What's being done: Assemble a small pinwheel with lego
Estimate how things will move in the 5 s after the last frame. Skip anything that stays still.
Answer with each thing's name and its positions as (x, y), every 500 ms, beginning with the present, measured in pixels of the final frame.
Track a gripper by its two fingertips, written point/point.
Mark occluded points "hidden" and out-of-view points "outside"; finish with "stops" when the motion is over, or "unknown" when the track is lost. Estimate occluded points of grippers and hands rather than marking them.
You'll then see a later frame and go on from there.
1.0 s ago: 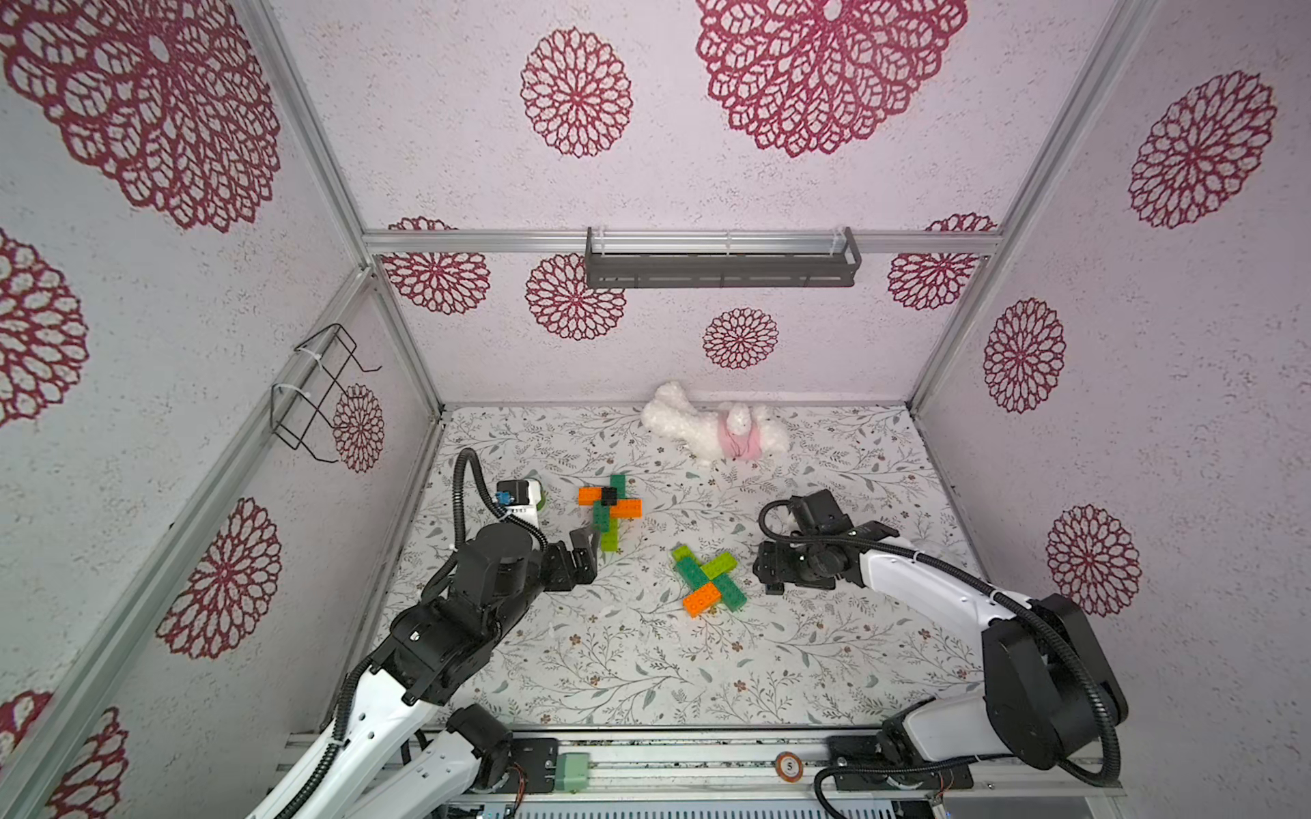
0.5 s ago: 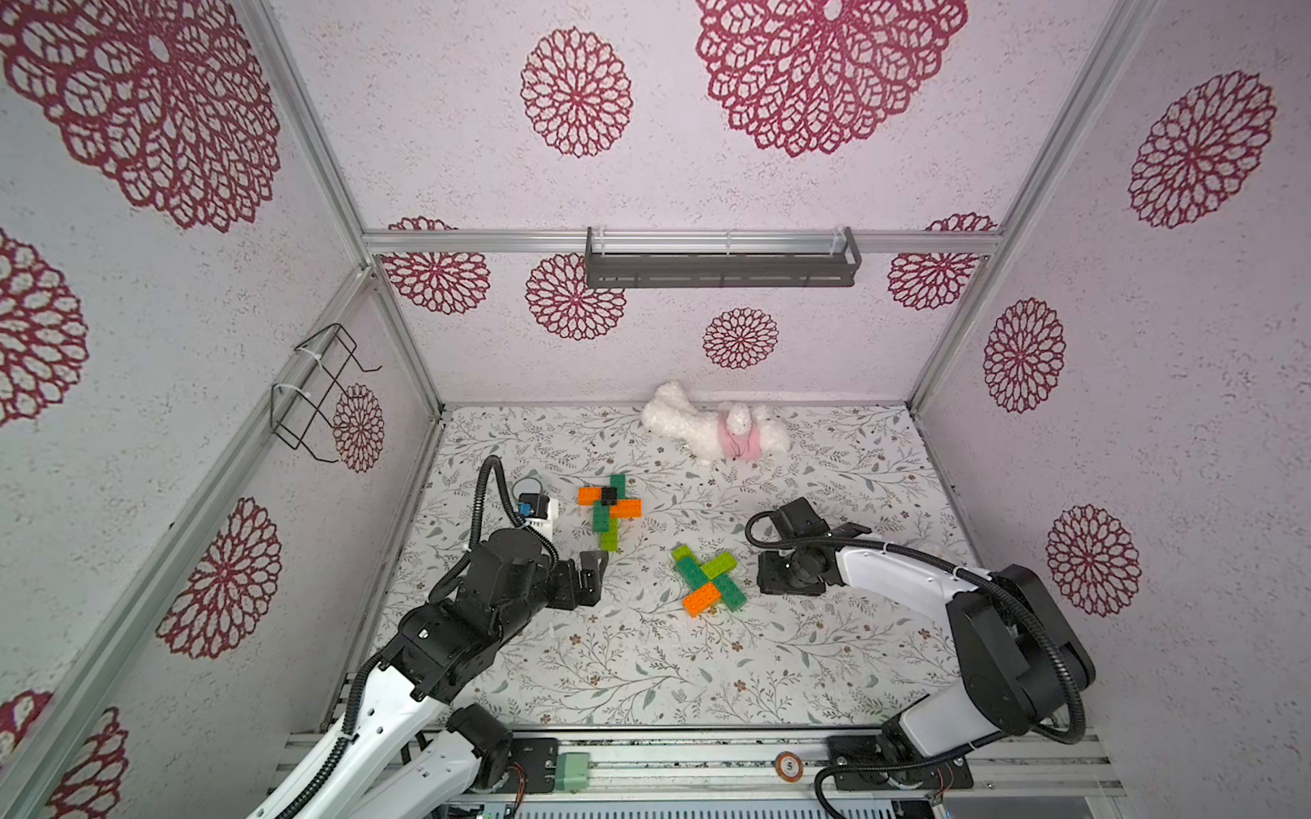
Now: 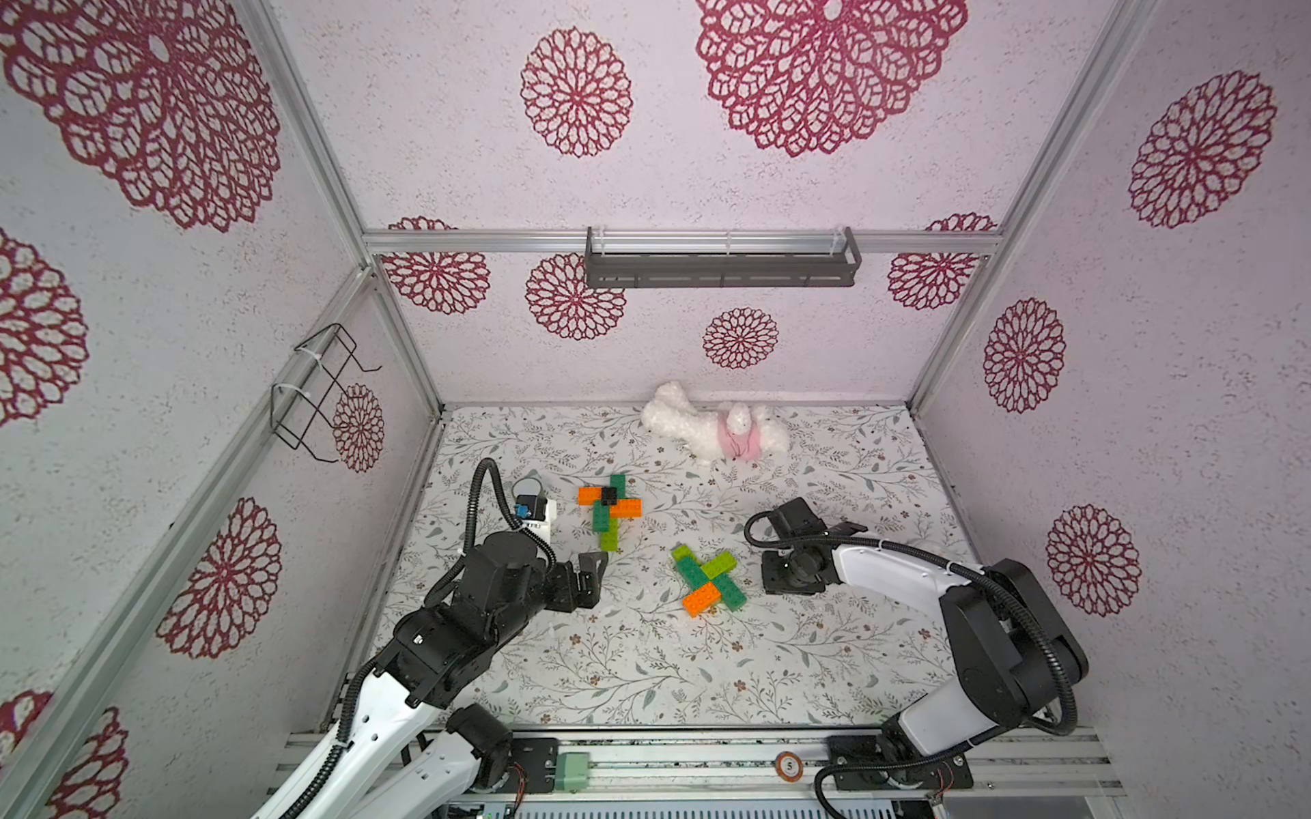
small black lego brick: (774, 588) (774, 588) (747, 557) (727, 569) (715, 575) stops
robot's left gripper: (551, 552)/(606, 557) (550, 554)/(605, 558) (549, 554)/(604, 559) (573, 570)/(622, 581) stops
robot's right gripper: (765, 579)/(784, 581) (766, 578)/(782, 579) (740, 544)/(754, 543) (709, 573)/(722, 568) stops

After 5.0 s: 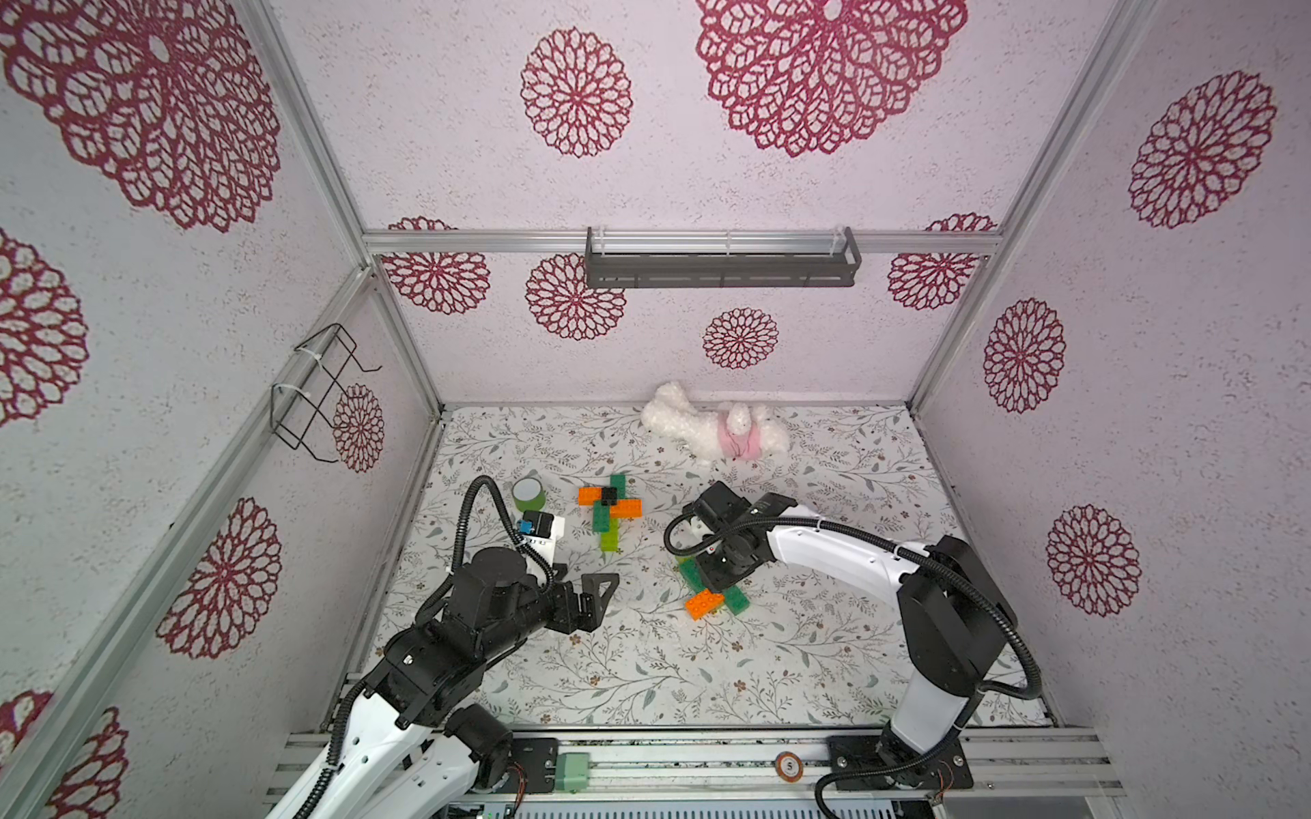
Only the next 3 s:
green and orange lego pinwheel: (711, 584) (709, 580) (702, 563) (686, 524) stops
small black lego brick: (711, 581) (709, 578) (702, 561) (686, 520) stops
robot's left gripper: (569, 569)/(618, 579) (567, 568)/(617, 578) (558, 567)/(609, 576) (550, 567)/(601, 575) (521, 562)/(575, 555) (401, 587)/(453, 545) (430, 549)/(480, 525)
robot's right gripper: (705, 582)/(717, 574) (705, 582)/(717, 575) (692, 556)/(705, 551) (677, 516)/(693, 512) (671, 505)/(708, 496) (830, 484)/(881, 494) (859, 489)/(911, 500)

